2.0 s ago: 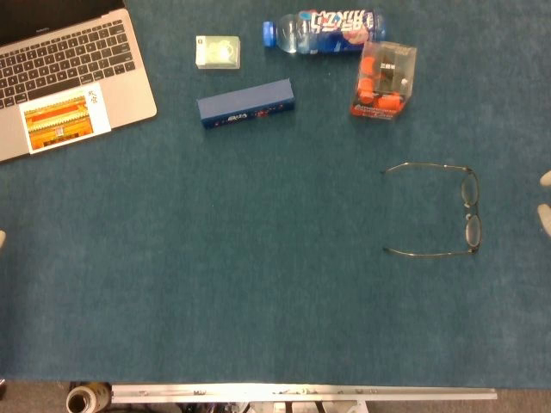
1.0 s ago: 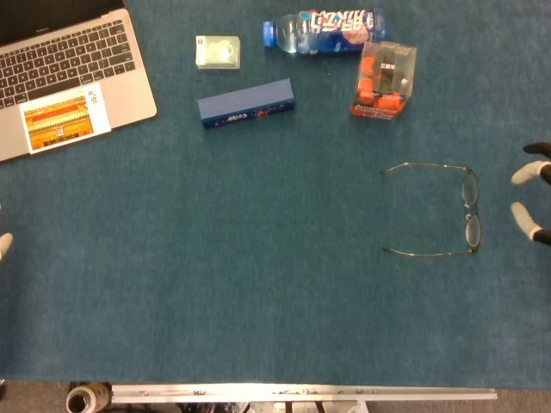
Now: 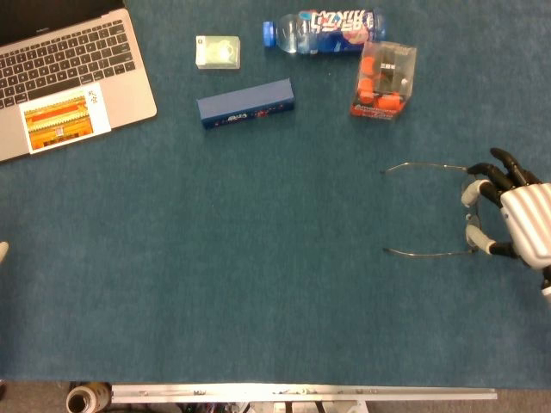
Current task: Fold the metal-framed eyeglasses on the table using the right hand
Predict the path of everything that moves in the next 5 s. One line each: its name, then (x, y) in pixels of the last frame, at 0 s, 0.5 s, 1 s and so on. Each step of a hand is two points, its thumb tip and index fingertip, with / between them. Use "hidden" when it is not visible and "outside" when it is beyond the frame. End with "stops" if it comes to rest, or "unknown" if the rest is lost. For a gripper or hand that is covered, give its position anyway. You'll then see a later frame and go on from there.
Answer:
metal-framed eyeglasses: (443, 210) (443, 210) (443, 210) (443, 210) (443, 210) (443, 210) (443, 210) (443, 210) (451, 210) (478, 206) (486, 205)
right robot hand: (468, 228)/(466, 203) (461, 239)/(455, 213) (461, 240)/(453, 216) (466, 243)/(456, 220) (473, 248)/(463, 224) (478, 249)/(468, 225) (476, 247)/(466, 223) (467, 242)/(456, 219) (477, 244)/(466, 221) (482, 245)/(471, 221) (488, 242)/(479, 218)

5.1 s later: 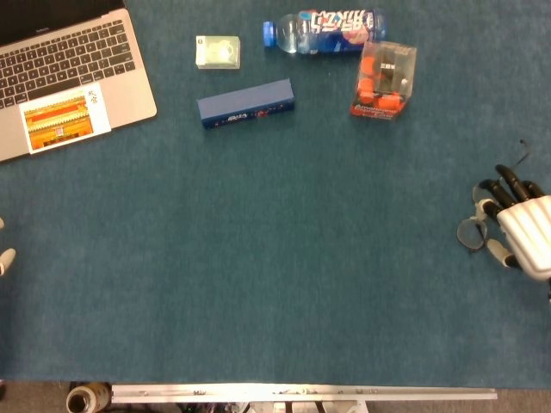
left robot hand: (12, 250)/(2, 225) (15, 247)/(4, 222) (14, 245)/(4, 220) (13, 246)/(2, 221) (14, 248)/(3, 224) (15, 249)/(4, 224) (15, 250)/(4, 225) (17, 252)/(6, 228) (18, 252)/(8, 229) (22, 250)/(11, 226) (25, 249)/(15, 224)
right robot hand: (490, 242)/(480, 218) (505, 233)/(497, 208) (500, 221)/(496, 194) (475, 224)/(471, 191) (462, 237)/(454, 202) (467, 238)/(458, 204) (472, 230)/(464, 195) (478, 220)/(471, 187) (481, 214)/(475, 180) (480, 214)/(474, 179) (488, 214)/(479, 182)

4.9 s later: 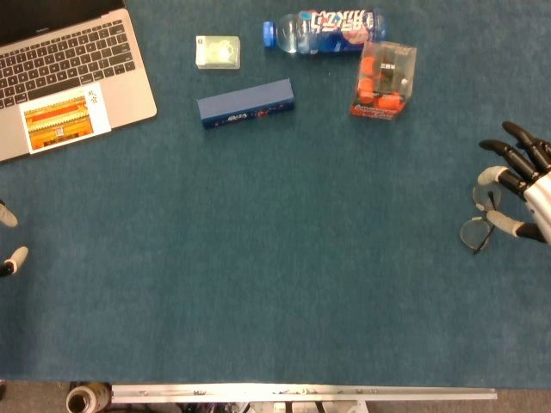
left robot hand: (25, 249)/(15, 225) (26, 248)/(16, 224) (29, 248)/(19, 224) (32, 247)/(23, 223) (32, 249)/(23, 225) (32, 251)/(23, 227) (34, 252)/(24, 228) stops
right robot hand: (489, 214)/(480, 182) (482, 212)/(471, 182) (483, 214)/(470, 186) (480, 214)/(468, 185) (475, 211)/(462, 183) (475, 211)/(462, 183) (478, 211)/(466, 183) (479, 204)/(467, 176) (480, 203)/(469, 174) stops

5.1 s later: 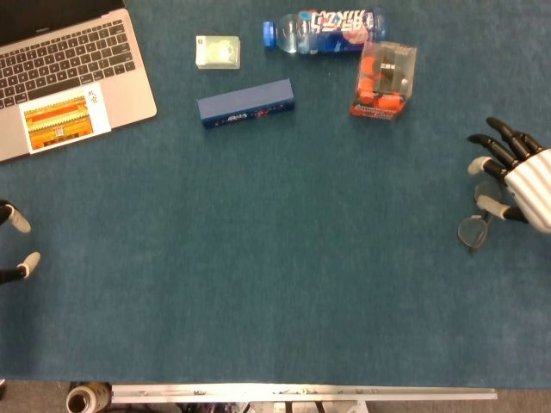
right robot hand: (480, 200)/(471, 171) (482, 192)/(474, 164) (481, 192)/(469, 166) (477, 195)/(459, 173) (478, 191)/(459, 169) (509, 167)/(494, 142) (540, 152)/(528, 126) outside outside (536, 113)/(546, 70) (511, 123)/(519, 79)

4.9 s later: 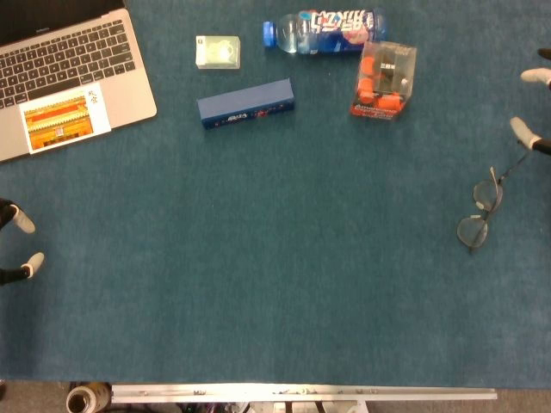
right robot hand: (514, 120)/(523, 77) (500, 135)/(506, 91) (481, 154)/(484, 111) (468, 174)/(467, 133) (461, 191)/(457, 150) (458, 202)/(452, 162) (463, 200)/(456, 162) (475, 193)/(466, 156) (474, 203)/(455, 169) (476, 207)/(457, 175) (475, 207)/(458, 174)

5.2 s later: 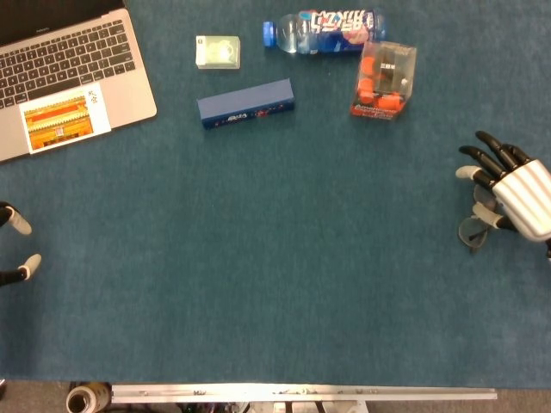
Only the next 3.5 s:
left robot hand: (39, 256)/(29, 232) (40, 254)/(31, 230) (39, 254)/(30, 231) (38, 256)/(29, 233) (38, 256)/(28, 233) (38, 252)/(29, 228) (41, 238)/(32, 214) (41, 227)/(33, 203)
right robot hand: (475, 207)/(458, 174) (483, 204)/(467, 171) (481, 208)/(466, 174) (479, 215)/(463, 181) (478, 219)/(462, 186) (493, 209)/(480, 175) (522, 194)/(518, 155) outside

